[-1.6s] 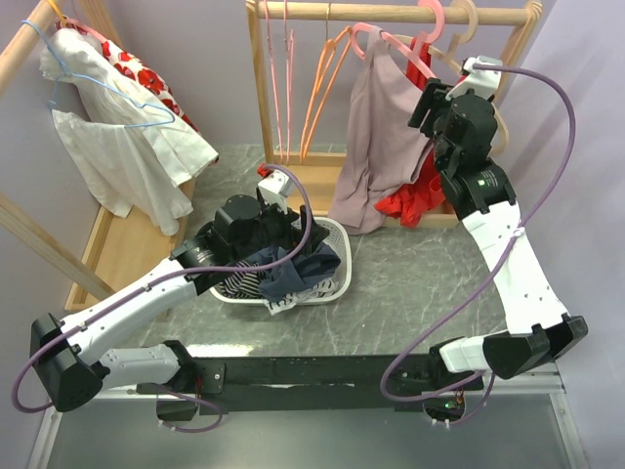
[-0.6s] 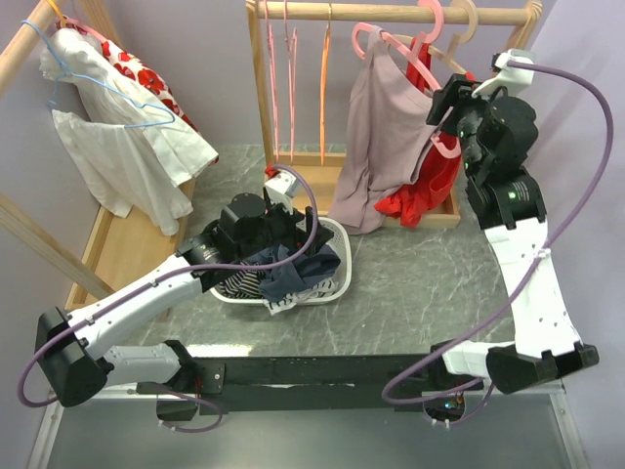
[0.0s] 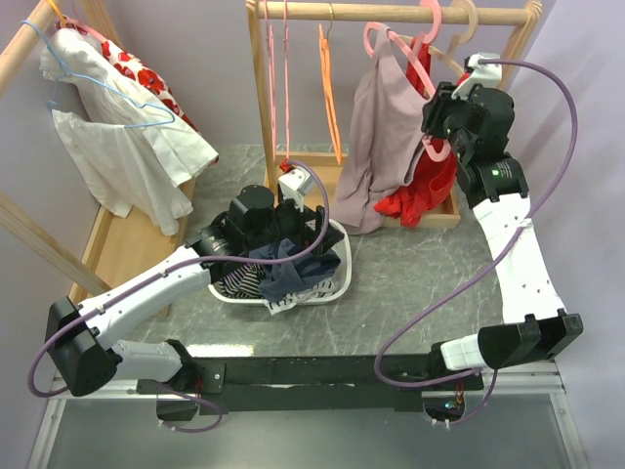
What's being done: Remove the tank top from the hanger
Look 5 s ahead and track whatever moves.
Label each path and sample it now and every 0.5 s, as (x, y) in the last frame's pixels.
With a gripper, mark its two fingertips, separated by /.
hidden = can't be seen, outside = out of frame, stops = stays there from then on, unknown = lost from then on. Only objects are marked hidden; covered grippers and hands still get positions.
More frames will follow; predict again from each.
mauve tank top: (378, 139) (381, 136) (384, 133) (395, 153) (395, 193) (391, 233) (388, 243) (386, 250) (384, 246) (377, 237) (378, 247)
thick pink plastic hanger: (412, 80) (415, 83) (419, 87) (426, 125) (423, 181) (417, 233) (412, 240) (409, 244) (411, 245) (402, 251) (407, 249)
robot's left gripper: (318, 215)/(343, 234) (317, 215)/(343, 234) (318, 215)/(344, 233) (318, 211)/(345, 229) (319, 203)/(346, 221) (326, 189)/(353, 209) (348, 202)/(373, 221) (355, 205)/(374, 212) (363, 203)/(363, 203) (330, 175)/(330, 175) (336, 210)/(336, 210)
robot's right gripper: (424, 105)/(440, 106) (413, 103)/(414, 103) (425, 108)/(428, 107) (436, 162)/(439, 162) (436, 219)/(439, 218) (432, 256)/(435, 256) (421, 268)/(424, 267) (420, 269)/(423, 268) (426, 268)/(429, 267) (417, 277)/(419, 276) (424, 272)/(427, 271)

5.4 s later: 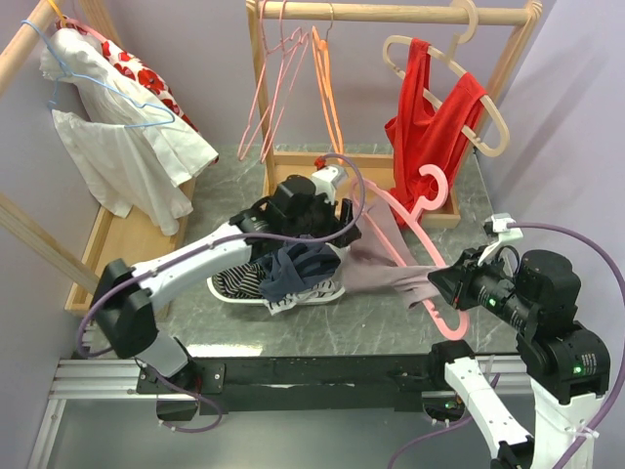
mauve tank top: (381, 258) (381, 271) (382, 278) (382, 278) (382, 278) (382, 278) (383, 277) (384, 273) (383, 273) (382, 273) (379, 276)
thick pink plastic hanger: (413, 247) (408, 247) (405, 246) (403, 246) (402, 247) (403, 246) (407, 236) (411, 220) (407, 216) (404, 216) (401, 216)
robot's left gripper: (339, 222)/(360, 233) (335, 193)/(364, 206) (337, 199)/(362, 228) (337, 182)/(362, 213) (355, 187)/(365, 201) (353, 194)/(360, 204) (347, 183)/(366, 200) (343, 184)/(366, 192) (359, 196)/(382, 198) (368, 194)/(385, 195) (388, 174)/(390, 174)
robot's right gripper: (428, 270)/(432, 269) (422, 269)/(425, 269) (419, 268)/(422, 267) (417, 268)/(420, 267) (416, 268)/(419, 267) (419, 269)/(422, 268) (421, 258)/(425, 257) (428, 240)/(431, 239) (423, 244)/(426, 243) (421, 246)/(424, 245) (412, 258)/(415, 257)

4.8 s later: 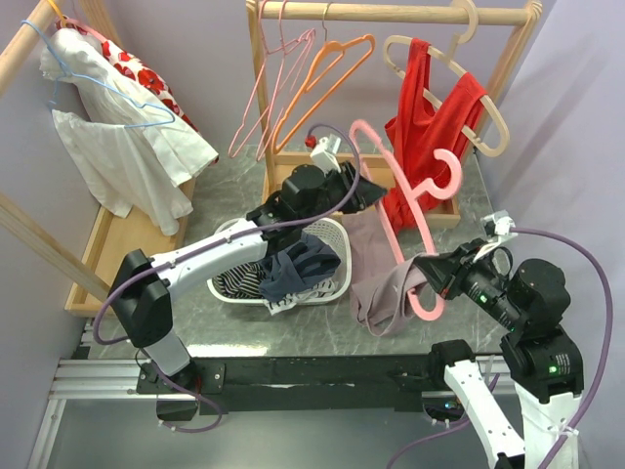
mauve tank top: (379, 276) (379, 277) (378, 303) stops
thick pink plastic hanger: (401, 214) (400, 219) (390, 227) (388, 227) (397, 220) (404, 211) (393, 214) (386, 211) (388, 209) (393, 208) (396, 198)
robot's left gripper: (381, 192)/(386, 191) (384, 186)/(387, 186) (377, 196)/(380, 196) (377, 197)/(381, 198) (351, 209)/(378, 219) (350, 216)/(377, 230) (374, 216)/(396, 229) (378, 217)/(383, 219) (378, 213)/(382, 214) (381, 209)/(386, 210) (385, 199)/(389, 200)
robot's right gripper: (415, 254)/(418, 253) (413, 252)/(419, 249) (411, 246)/(424, 242) (413, 234)/(414, 234) (427, 222)/(428, 221) (428, 211)/(429, 211) (415, 213)/(416, 213) (413, 214)/(414, 214) (405, 218)/(424, 214) (425, 229)/(448, 228) (405, 240)/(424, 238)

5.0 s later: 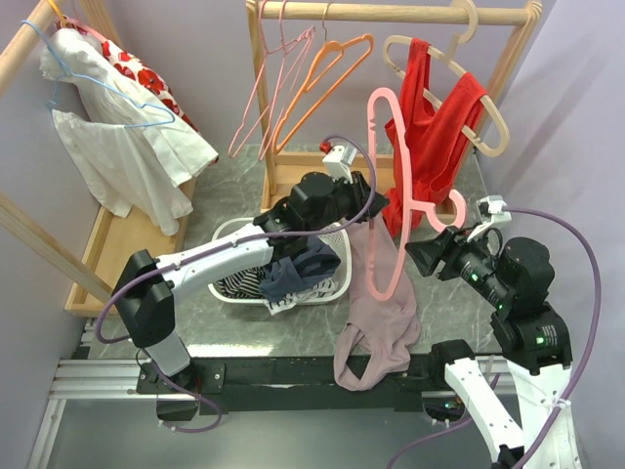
thick pink plastic hanger: (396, 197) (398, 198) (405, 190) (408, 182) (410, 180) (404, 178) (396, 174) (407, 160) (412, 119) (400, 102) (388, 84)
robot's left gripper: (385, 199)/(389, 200) (388, 199)/(392, 199) (390, 201)/(400, 203) (398, 215)/(402, 216) (403, 219)/(406, 219) (404, 210)/(407, 209) (398, 209)/(401, 207) (392, 212)/(404, 201) (360, 205)/(381, 210) (351, 206)/(373, 216) (348, 207)/(372, 219)
robot's right gripper: (405, 240)/(424, 238) (399, 241)/(409, 239) (408, 235)/(409, 235) (408, 226)/(410, 225) (403, 226)/(414, 224) (406, 234)/(418, 232) (411, 235)/(411, 235) (420, 220)/(421, 220) (428, 168)/(429, 168) (411, 131)/(413, 131) (400, 121)/(402, 121)

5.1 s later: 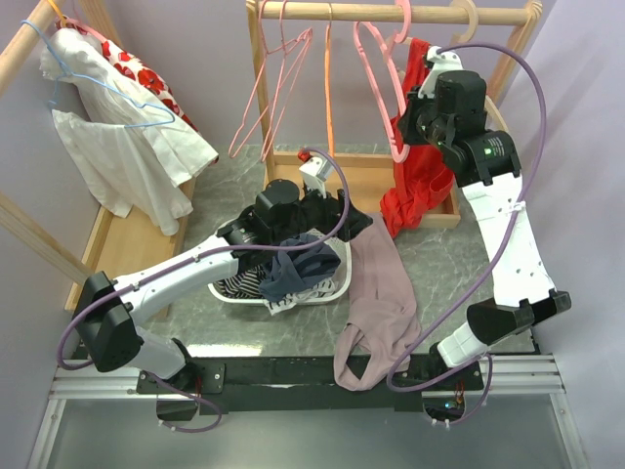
mauve tank top: (378, 305) (378, 305) (378, 305) (378, 305) (378, 305) (378, 305) (378, 305) (377, 305) (374, 265) (350, 218) (317, 218)
robot's left gripper: (348, 207)/(372, 219) (344, 207)/(370, 221) (343, 206)/(370, 220) (327, 213)/(354, 227) (321, 226)/(347, 243) (325, 238)/(350, 255) (323, 217)/(349, 236) (315, 211)/(343, 231) (296, 205)/(328, 218) (272, 201)/(306, 208) (267, 202)/(302, 207)
robot's right gripper: (399, 122)/(400, 122) (394, 122)/(395, 122) (380, 127)/(404, 126) (403, 164)/(437, 163) (389, 245)/(419, 254) (377, 271)/(408, 283) (374, 291)/(405, 301) (387, 297)/(387, 298) (390, 223)/(390, 223) (347, 201)/(347, 201) (319, 183)/(320, 183)

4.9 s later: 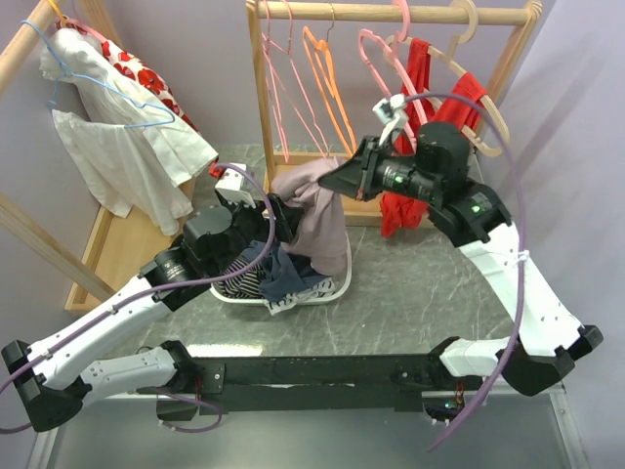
mauve tank top: (315, 212) (325, 260) (330, 263) (331, 266) (327, 266) (325, 265) stops
robot's left gripper: (267, 202)/(302, 207) (279, 211)/(312, 218) (287, 219)/(318, 229) (333, 231)/(359, 246) (315, 253)/(343, 264) (310, 236)/(338, 247) (315, 219)/(341, 234) (319, 216)/(345, 232) (323, 219)/(348, 235) stops
robot's right gripper: (321, 179)/(321, 179) (325, 243)/(325, 243) (323, 243)/(344, 243) (372, 213)/(396, 219) (380, 194)/(404, 196) (431, 140)/(461, 147) (458, 131)/(487, 147) (485, 119)/(516, 138) (469, 126)/(497, 139) (457, 141)/(474, 145) (473, 132)/(497, 140)

